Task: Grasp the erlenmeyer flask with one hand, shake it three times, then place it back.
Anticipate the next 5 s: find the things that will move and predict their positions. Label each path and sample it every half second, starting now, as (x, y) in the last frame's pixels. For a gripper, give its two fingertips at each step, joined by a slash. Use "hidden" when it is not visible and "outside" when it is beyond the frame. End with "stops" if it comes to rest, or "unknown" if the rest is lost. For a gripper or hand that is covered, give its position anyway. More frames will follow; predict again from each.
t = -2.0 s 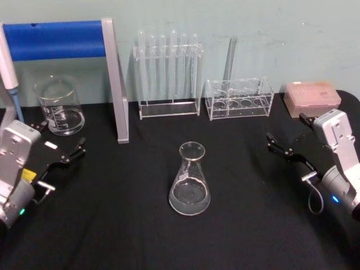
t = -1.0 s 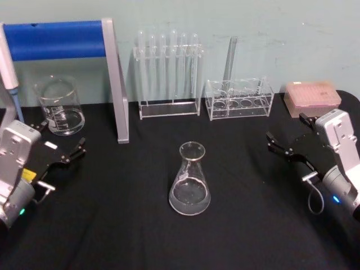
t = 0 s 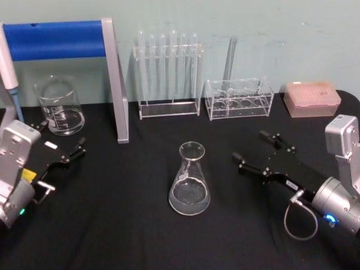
glass erlenmeyer flask: (190, 180) (190, 180) (190, 180) (190, 180) (190, 180) (190, 180) (190, 180) (192, 174) (194, 161) (196, 148) (196, 148)
robot's right gripper: (235, 156)/(261, 134) (213, 179)/(234, 152) (191, 182)/(209, 152) (181, 174)/(200, 146) (176, 169)/(196, 143) (174, 166)/(194, 141) (175, 164)/(192, 143) (179, 159)/(189, 147) (183, 150)/(193, 139) (187, 125)/(198, 113) (187, 123)/(198, 111)

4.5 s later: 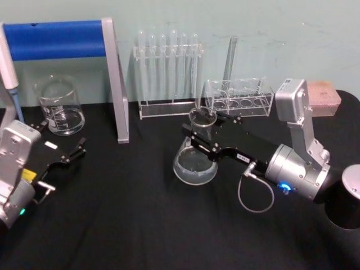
glass erlenmeyer flask: (196, 148) (196, 148) (195, 147) (184, 157) (164, 176) (168, 171) (205, 141) (226, 127) (219, 131) (196, 146) (170, 169)
robot's right gripper: (187, 125)/(198, 113) (187, 123)/(198, 111) (185, 125)/(197, 113) (170, 136)/(182, 123) (142, 159)/(154, 144) (147, 153)/(158, 139) (192, 117)/(205, 106) (236, 96)/(250, 88) (234, 97)/(248, 90) (182, 123)/(194, 112) (149, 155)/(161, 140)

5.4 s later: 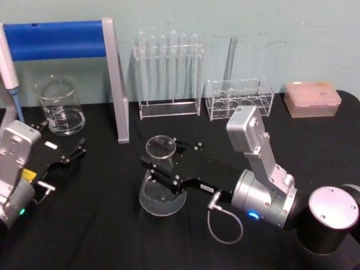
glass erlenmeyer flask: (162, 178) (194, 145) (233, 121) (239, 120) (215, 134) (180, 160) (173, 166) (209, 136) (242, 118) (251, 115) (224, 127)
robot's right gripper: (146, 157)/(157, 142) (183, 121)/(196, 110) (228, 95)/(242, 87) (244, 90)/(259, 84) (204, 111)/(218, 102) (165, 139)/(177, 126) (159, 144)/(171, 130) (201, 110)/(214, 100) (237, 92)/(251, 85) (246, 91)/(260, 84) (216, 102)/(230, 93)

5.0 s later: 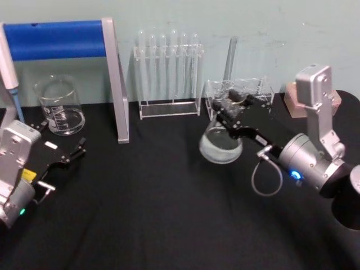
glass erlenmeyer flask: (224, 127) (203, 139) (202, 139) (201, 145) (199, 159) (197, 167) (195, 172) (194, 176) (194, 180) stops
robot's right gripper: (216, 102)/(230, 93) (192, 115)/(205, 105) (192, 115)/(206, 105) (192, 121)/(205, 111) (189, 136)/(201, 126) (187, 146)/(199, 136) (185, 151)/(197, 140) (184, 156)/(196, 146) (184, 159)/(195, 148) (182, 160)/(197, 146) (177, 165)/(203, 142)

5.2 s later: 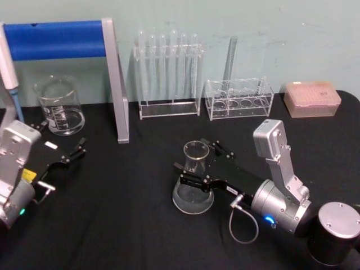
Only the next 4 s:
robot's right gripper: (177, 165)/(203, 142) (184, 173)/(208, 149) (210, 178)/(234, 154) (238, 145)/(267, 128) (242, 135)/(273, 118) stops

